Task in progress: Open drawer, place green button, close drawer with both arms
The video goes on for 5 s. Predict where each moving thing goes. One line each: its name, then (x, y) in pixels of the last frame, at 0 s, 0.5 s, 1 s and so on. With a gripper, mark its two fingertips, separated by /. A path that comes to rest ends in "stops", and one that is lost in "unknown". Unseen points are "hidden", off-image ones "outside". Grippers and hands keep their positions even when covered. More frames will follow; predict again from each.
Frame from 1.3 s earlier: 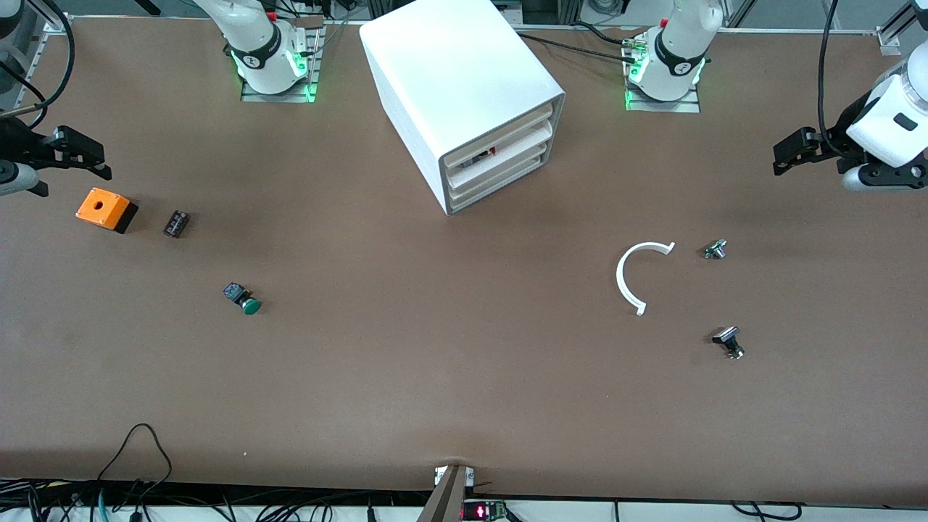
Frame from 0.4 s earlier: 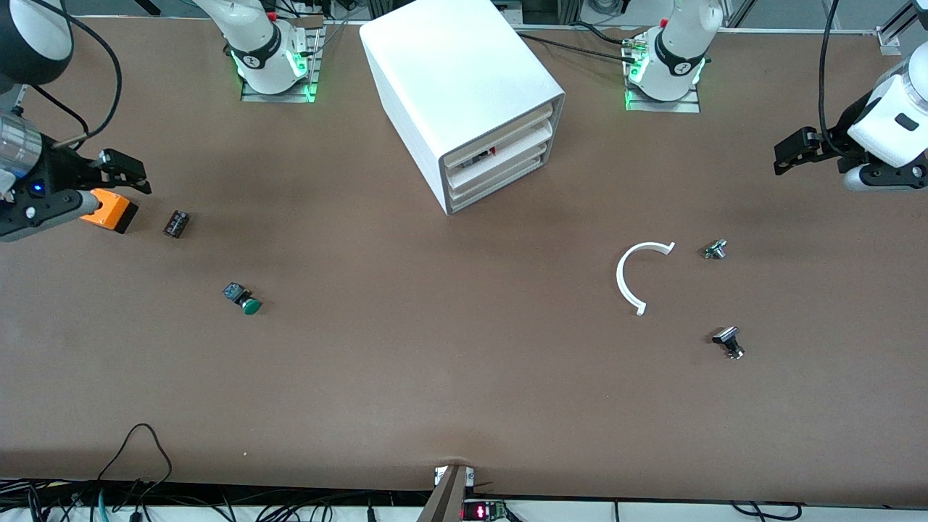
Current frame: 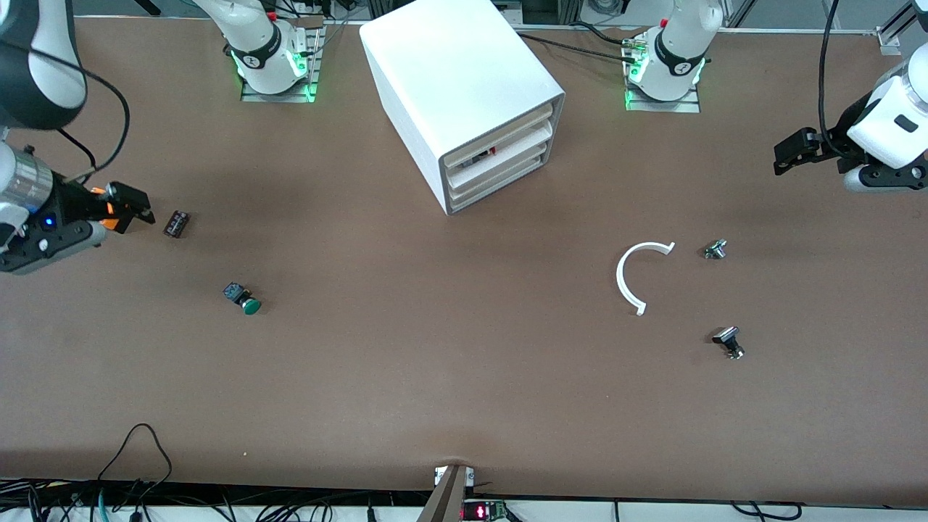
green push button: (242, 299) (242, 299) (242, 299) (242, 299) (242, 299) (242, 299) (241, 299) (235, 306) (231, 312) (283, 306) (340, 290)
robot's left gripper: (777, 170)/(836, 168) (766, 174)/(823, 174) (727, 183)/(777, 185) (707, 187)/(755, 190) (627, 196)/(663, 199) (556, 182)/(586, 184) (506, 175)/(533, 173) (483, 172)/(508, 170) (480, 170)/(502, 168) (481, 168)/(494, 168) (492, 182)/(505, 180)
robot's right gripper: (100, 241)/(150, 220) (134, 281)/(177, 256) (165, 309)/(200, 279) (197, 301)/(223, 269) (209, 305)/(233, 273) (219, 306)/(240, 278) (231, 301)/(241, 287) (225, 309)/(236, 294) (214, 318)/(226, 301) (267, 314)/(278, 296) (324, 298)/(332, 279)

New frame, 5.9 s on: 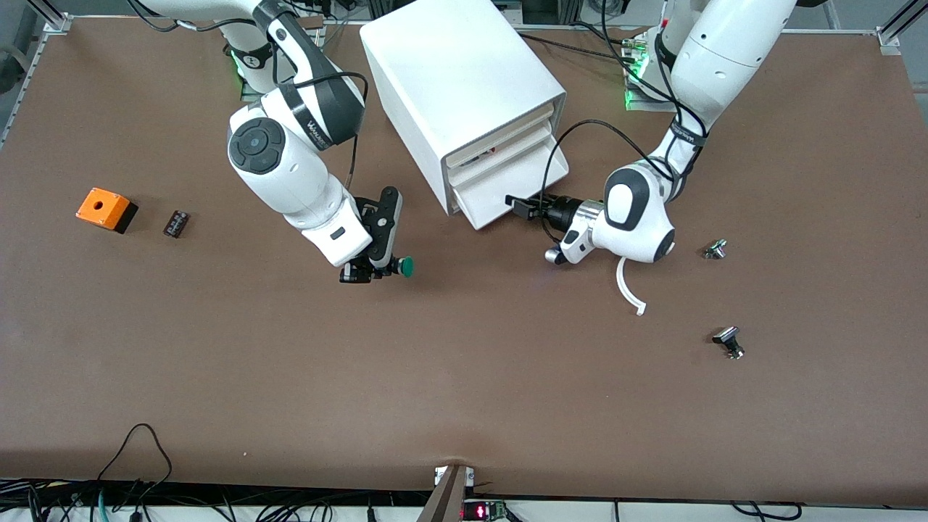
green push button: (393, 267) (404, 262) (425, 252) (455, 232) (516, 200) (524, 201) (524, 206) stops
white drawer: (497, 164) (506, 177) (516, 189) stops
robot's left gripper: (506, 200)/(519, 197) (519, 218)/(532, 214) (527, 229)/(541, 224) (557, 249)/(580, 242) (648, 226)/(683, 228) (720, 202)/(770, 207) (739, 204)/(792, 208) (737, 199)/(789, 203) stops
robot's right gripper: (375, 277)/(380, 258) (382, 274)/(385, 256) (405, 265)/(407, 247) (438, 249)/(437, 231) (501, 217)/(494, 202) (515, 223)/(506, 210) (506, 234)/(497, 220) (519, 225)/(509, 213) (528, 232)/(510, 201) (519, 244)/(511, 204) (462, 276)/(477, 232)

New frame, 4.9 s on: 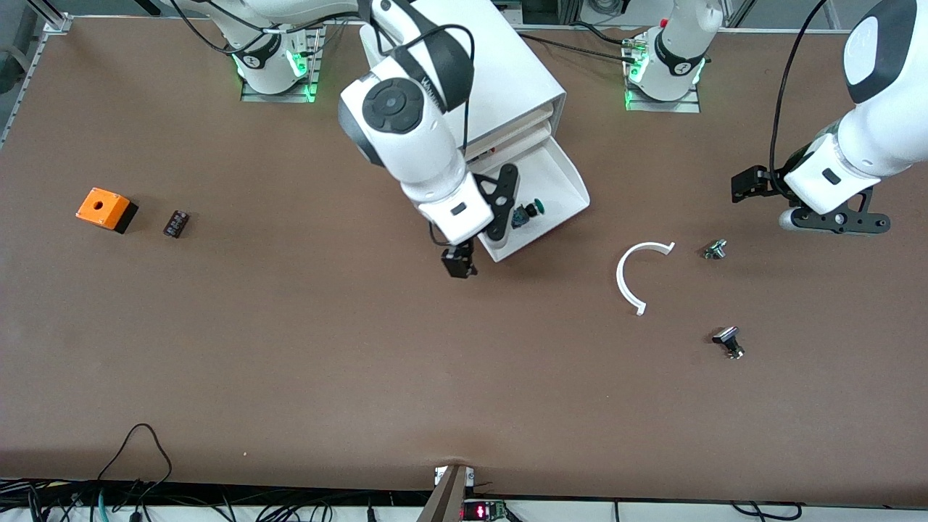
green push button: (525, 213) (525, 213) (525, 213) (525, 213) (524, 213) (519, 206) (497, 177) hidden hidden hidden hidden
white drawer: (516, 193) (516, 193) (516, 193) (516, 193) (516, 192) (510, 185) (488, 152) (477, 135) stops
robot's left gripper: (735, 197)/(787, 201) (719, 204)/(770, 203) (641, 238)/(686, 227) (593, 271)/(631, 255) (551, 262)/(585, 247) (526, 242)/(559, 228) (500, 206)/(532, 190) (492, 190)/(523, 173) (551, 228)/(586, 210) (669, 218)/(716, 210) (756, 196)/(810, 197)
robot's right gripper: (470, 272)/(482, 228) (408, 294)/(434, 258) (335, 303)/(374, 285) (248, 295)/(292, 291) (178, 280)/(228, 278) (84, 241)/(141, 238) (48, 197)/(111, 186) (29, 176)/(91, 161) (20, 166)/(83, 152) (36, 166)/(98, 153) (51, 167)/(111, 153)

